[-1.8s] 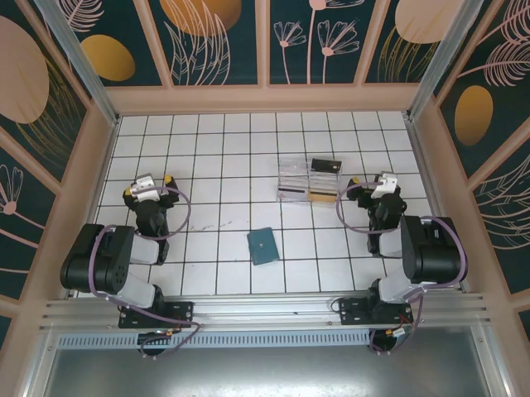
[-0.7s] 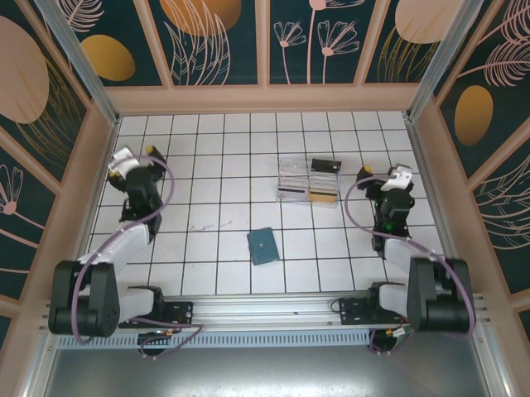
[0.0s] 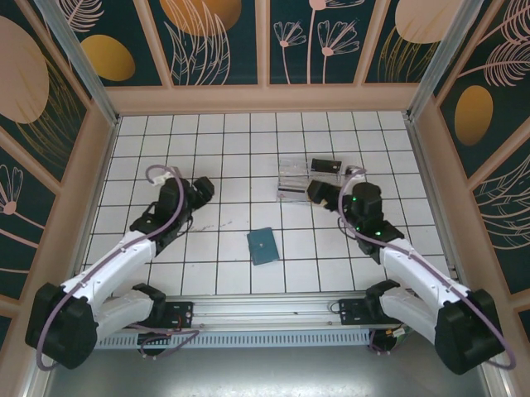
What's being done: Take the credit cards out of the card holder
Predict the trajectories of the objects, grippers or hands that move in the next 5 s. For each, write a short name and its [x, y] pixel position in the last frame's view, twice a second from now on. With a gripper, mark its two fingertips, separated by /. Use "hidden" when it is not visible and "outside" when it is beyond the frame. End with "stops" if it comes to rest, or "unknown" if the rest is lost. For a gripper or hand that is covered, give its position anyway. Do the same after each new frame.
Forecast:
robot's left gripper: [185, 193]/[203, 180] [237, 223]/[256, 217] [250, 242]/[263, 240] [252, 245]/[264, 244] [251, 241]/[264, 240] [257, 239]/[261, 239] [252, 239]/[253, 239] [233, 240]/[234, 240] [266, 214]/[267, 213] [234, 231]/[235, 231] [226, 239]/[227, 239]
robot's right gripper: [312, 184]/[333, 187] [289, 230]/[296, 230] [277, 247]/[281, 246] [273, 247]/[277, 247] [273, 247]/[276, 247] [273, 247]/[276, 247] [272, 245]/[274, 245] [271, 242]/[277, 242] [279, 220]/[293, 219] [282, 232]/[295, 231] [278, 238]/[286, 238]

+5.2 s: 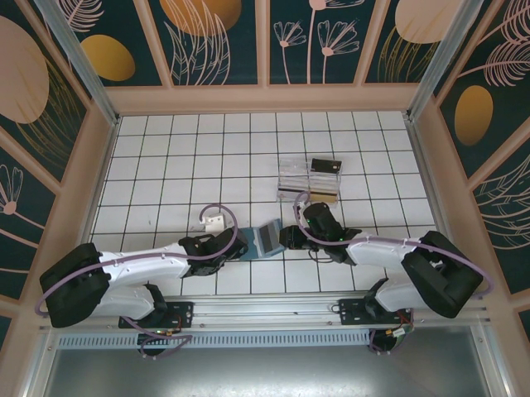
teal card holder: [257, 241] [253, 241] [252, 241] [258, 238] [263, 237] [263, 237] [263, 237] [263, 237] [263, 239] [269, 237] [277, 236]
pale pink credit card: [268, 237] [264, 238] [258, 241] [262, 238] [263, 238] hidden hidden hidden hidden hidden hidden
robot's left gripper: [227, 239]/[228, 238] [228, 239]/[228, 238] [230, 239]/[230, 238] [233, 236]/[233, 236] [230, 232]/[239, 230] [239, 231]/[247, 230] [247, 231]/[255, 230] [237, 222]/[249, 220] [219, 228]/[231, 224] [221, 230]/[233, 227] [246, 224]/[255, 223]
robot's right gripper: [279, 238]/[283, 237] [273, 237]/[274, 237] [269, 236]/[270, 236] [276, 233]/[280, 232] [283, 232]/[294, 231] [281, 232]/[290, 230] [276, 235]/[287, 233] [277, 231]/[288, 228] [250, 236]/[269, 228] [268, 233]/[278, 230] [296, 232]/[298, 232]

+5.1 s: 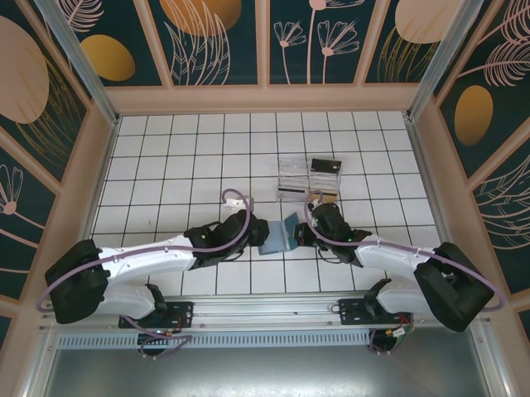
robot's left gripper: [257, 223]/[264, 222] [260, 230]/[268, 229] [258, 235]/[266, 234] [260, 237]/[268, 236] [263, 237]/[274, 235] [258, 235]/[270, 234] [259, 237]/[270, 236] [259, 236]/[270, 235] [261, 236]/[271, 236] [267, 235]/[279, 234] [276, 232]/[288, 231]

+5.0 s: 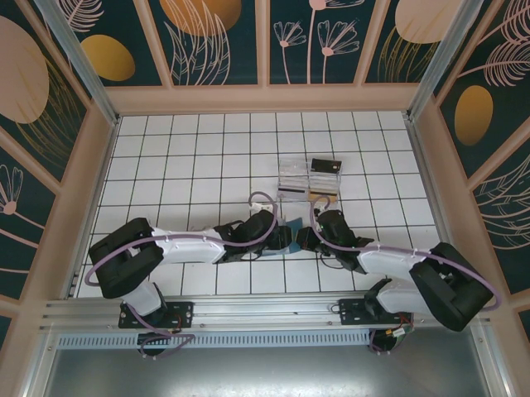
robot's left gripper: [276, 232]/[289, 231] [295, 226]/[307, 226] [292, 228]/[301, 227] [284, 220]/[294, 219] [266, 229]/[272, 229] [265, 232]/[271, 231] [261, 234]/[265, 233] stops
robot's right gripper: [298, 237]/[299, 237] [312, 231]/[320, 233] [304, 237]/[311, 237] [306, 242]/[308, 242] [305, 238]/[310, 239] [293, 217]/[296, 218] [281, 231]/[283, 231] [282, 236]/[285, 237] [282, 236]/[285, 237] [286, 236]/[286, 237] [291, 237]/[292, 237]

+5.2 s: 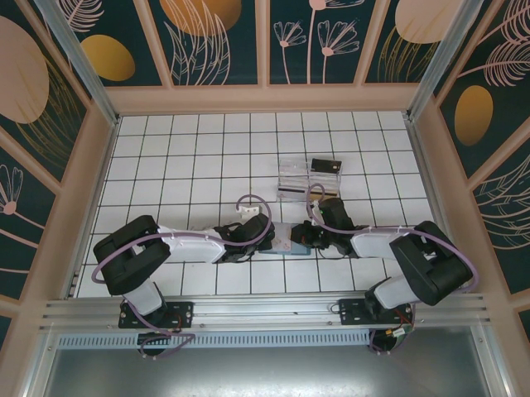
pale pink credit card: [281, 237] [282, 237] [283, 237] [283, 237] [282, 237] [282, 237] [295, 236] [312, 229] [298, 198] hidden hidden
robot's left gripper: [263, 232]/[264, 232] [264, 232]/[264, 231] [264, 231]/[265, 231] [265, 231]/[265, 231] [265, 231]/[266, 231] [265, 231]/[266, 231] [265, 231]/[266, 231] [265, 231]/[265, 231] [239, 209]/[266, 204] [208, 215]/[234, 208] [195, 220]/[220, 212]
robot's right gripper: [290, 237]/[291, 238] [288, 238]/[290, 239] [294, 237]/[294, 237] [290, 237]/[294, 238] [285, 237]/[288, 238] [287, 238]/[288, 238] [301, 238]/[302, 238] [318, 236]/[318, 236] [307, 199]/[307, 199] [290, 184]/[291, 183] [298, 200]/[298, 199]

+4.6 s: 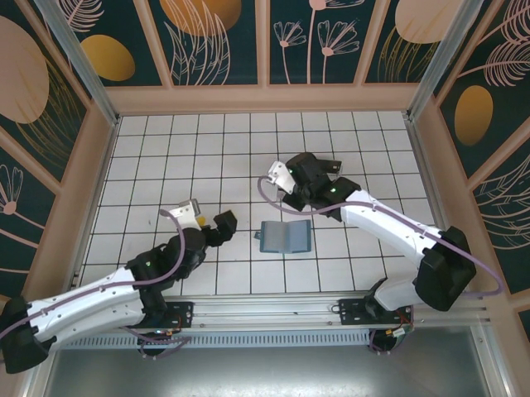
robot's left gripper: [202, 216]/[227, 209] [195, 220]/[220, 212] [195, 223]/[220, 215] [195, 224]/[220, 217] [194, 225]/[219, 217] [194, 225]/[219, 217] [194, 225]/[219, 218] [213, 225]/[236, 221] [255, 228]/[264, 227] [267, 227]/[275, 227] [262, 232]/[271, 231]
robot's right gripper: [290, 187]/[290, 186] [300, 203]/[300, 202] [294, 199]/[294, 198] [295, 197]/[295, 196] [292, 197]/[293, 189] [291, 194]/[294, 179] [295, 190]/[298, 177] [297, 185]/[306, 178] [300, 228]/[307, 227] [302, 238]/[309, 238] [300, 237]/[306, 237]

